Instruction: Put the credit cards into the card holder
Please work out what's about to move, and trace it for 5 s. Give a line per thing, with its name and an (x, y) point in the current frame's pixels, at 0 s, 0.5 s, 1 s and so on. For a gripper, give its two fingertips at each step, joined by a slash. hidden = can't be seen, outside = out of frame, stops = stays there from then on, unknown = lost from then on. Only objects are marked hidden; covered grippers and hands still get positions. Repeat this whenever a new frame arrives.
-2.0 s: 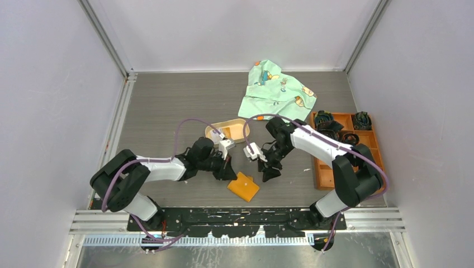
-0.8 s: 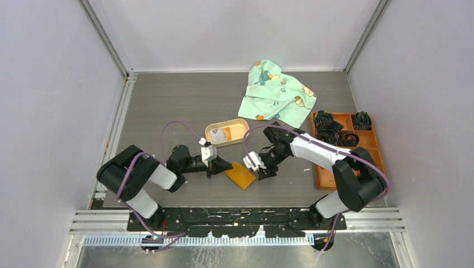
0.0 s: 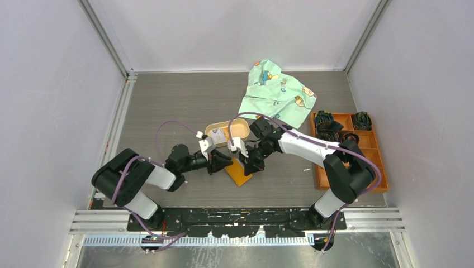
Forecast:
robot's left gripper: (231, 159)/(232, 161) (215, 149)/(223, 148) (223, 167)/(232, 159) (224, 166)/(234, 157) (230, 164)/(231, 163) stops
robot's right gripper: (245, 174)/(245, 174) (244, 165)/(244, 165) (240, 169)/(241, 167) (235, 174)/(236, 169) (238, 173)/(239, 167) (257, 177)/(249, 165) (249, 169)/(241, 158) (243, 164)/(239, 158) (245, 161)/(242, 154) (244, 158)/(242, 151) (243, 156)/(242, 149)

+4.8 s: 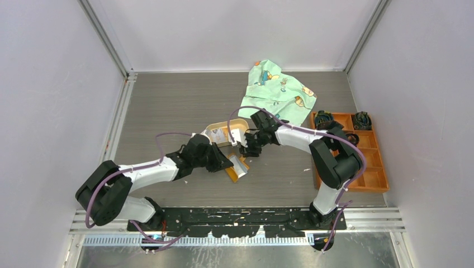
robot's left gripper: (231, 165)/(232, 164) (231, 165)/(233, 164) (229, 160)/(235, 157) (230, 156)/(232, 155) (236, 160)/(237, 160) (235, 158)/(236, 158) (232, 161)/(233, 161) stops
robot's right gripper: (243, 156)/(242, 149) (244, 154)/(244, 154) (244, 154)/(244, 154) (243, 155)/(243, 155) (242, 155)/(242, 155) (241, 155)/(241, 155) (239, 162)/(238, 161) (240, 164)/(239, 162) (238, 166)/(237, 161) (238, 162)/(237, 160) (235, 161)/(235, 161)

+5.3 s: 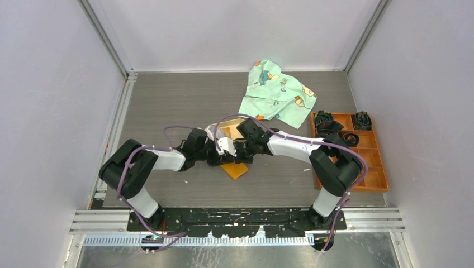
robot's left gripper: (232, 161)/(232, 160) (232, 161)/(232, 161) (232, 161)/(232, 161) (231, 161)/(231, 161) (231, 162)/(231, 162) (231, 162)/(231, 162) (229, 162)/(230, 162) (222, 163)/(223, 163) (221, 184)/(221, 183) (234, 182)/(234, 182) (241, 178)/(241, 178)
robot's right gripper: (236, 162)/(236, 162) (235, 163)/(235, 163) (234, 164)/(234, 164) (234, 165)/(234, 165) (235, 166)/(235, 166) (235, 166)/(235, 166) (234, 171)/(233, 170) (242, 178)/(241, 168) (247, 171)/(247, 168) (250, 165)/(251, 153) (257, 168)/(256, 152)

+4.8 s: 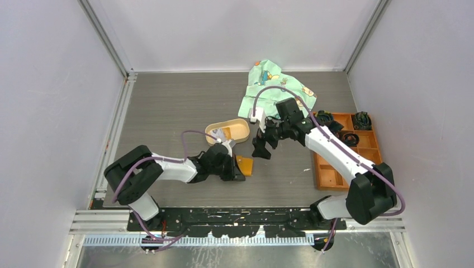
robot's left gripper: (244, 178)/(245, 178) (232, 171)/(232, 171) (231, 164)/(231, 164) (234, 164)/(234, 164) stops
robot's right gripper: (252, 155)/(257, 136) (250, 170)/(245, 160) (242, 166)/(239, 159) (240, 163)/(239, 160) (239, 161)/(239, 161) (239, 162)/(237, 156) (240, 163)/(238, 157) (240, 161)/(240, 160) stops

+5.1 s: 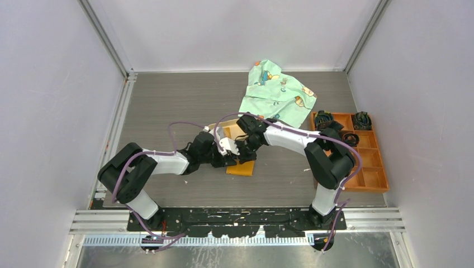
robot's left gripper: (235, 163)/(236, 163) (235, 163)/(236, 163) (236, 163)/(236, 163) (236, 163)/(236, 163) (236, 163)/(236, 163) (235, 164)/(235, 164) (234, 164)/(234, 164) (230, 164)/(230, 163) (205, 139)/(219, 144) (183, 129)/(199, 136) (184, 136)/(199, 144)
robot's right gripper: (240, 163)/(240, 163) (241, 162)/(241, 161) (241, 162)/(241, 162) (241, 163)/(241, 163) (241, 163)/(241, 163) (241, 164)/(241, 163) (240, 164)/(240, 164) (240, 169)/(239, 162) (265, 133)/(274, 113) (286, 108)/(307, 96) (303, 103)/(328, 98)

